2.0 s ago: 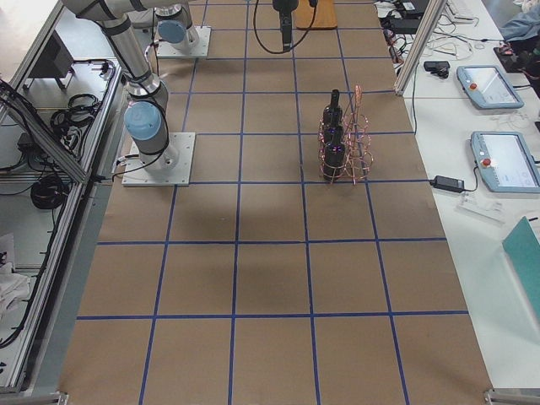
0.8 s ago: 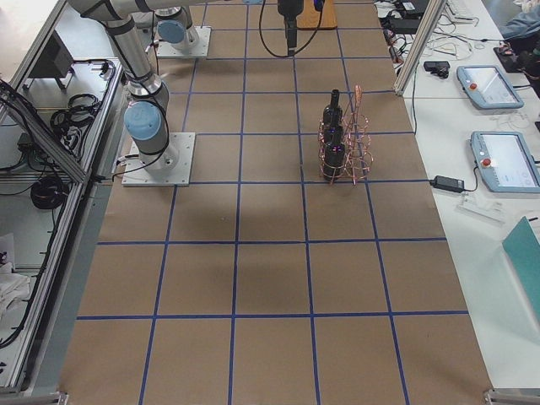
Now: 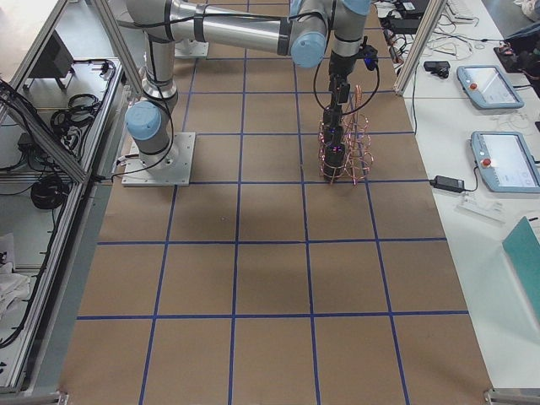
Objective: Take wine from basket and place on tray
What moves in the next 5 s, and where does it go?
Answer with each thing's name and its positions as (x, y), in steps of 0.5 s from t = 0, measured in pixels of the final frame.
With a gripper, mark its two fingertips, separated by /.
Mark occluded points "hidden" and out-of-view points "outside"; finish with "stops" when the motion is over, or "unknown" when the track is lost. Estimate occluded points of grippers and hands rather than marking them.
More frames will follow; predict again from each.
dark wine bottle: (334, 136) (334, 136) (334, 136) (329, 126) (317, 106) (299, 95) (287, 83) (282, 68) (280, 65) (279, 62) (278, 61)
robot's right gripper: (331, 89)/(337, 106) (335, 102)/(340, 119) (335, 111)/(338, 119) (336, 105)/(338, 111) (319, 74)/(321, 80) (292, 62)/(292, 69) (290, 50)/(289, 56) (283, 40)/(282, 44) (278, 34)/(276, 39) stops

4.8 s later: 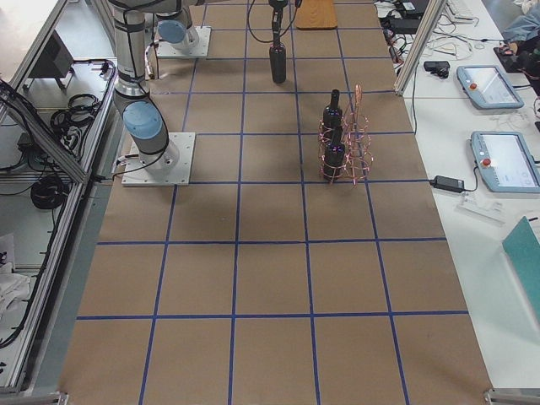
dark wine bottle: (278, 61) (278, 61) (279, 61) (279, 62) (279, 62) (279, 62) (279, 62) (279, 62) (279, 62) (282, 58) (287, 50)
robot's left gripper: outside outside outside outside (278, 5)/(279, 16) (275, 26)/(276, 37) (275, 35)/(275, 42) (277, 35)/(277, 42) (280, 35)/(280, 41) (279, 37)/(280, 41) (287, 24)/(287, 28)
robot's right gripper: (277, 34)/(276, 38) (277, 30)/(275, 39) (282, 24)/(280, 37) (289, 35)/(290, 50) (287, 40)/(288, 57) (291, 42)/(293, 59) (288, 50)/(290, 66) (288, 51)/(291, 67) stops

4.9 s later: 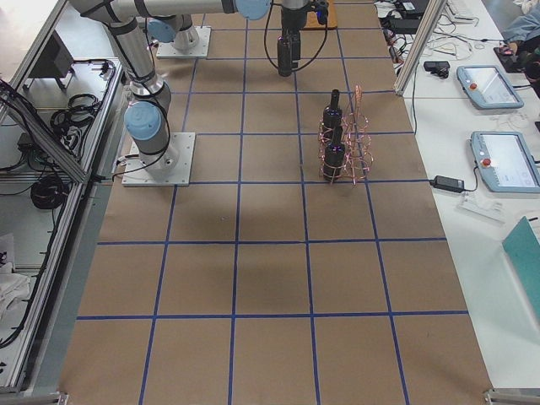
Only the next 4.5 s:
dark wine bottle: (285, 54) (297, 33) (308, 13) hidden hidden hidden hidden hidden hidden hidden
robot's left gripper: (285, 29)/(285, 33) (300, 3)/(300, 7) outside outside outside outside outside outside outside outside

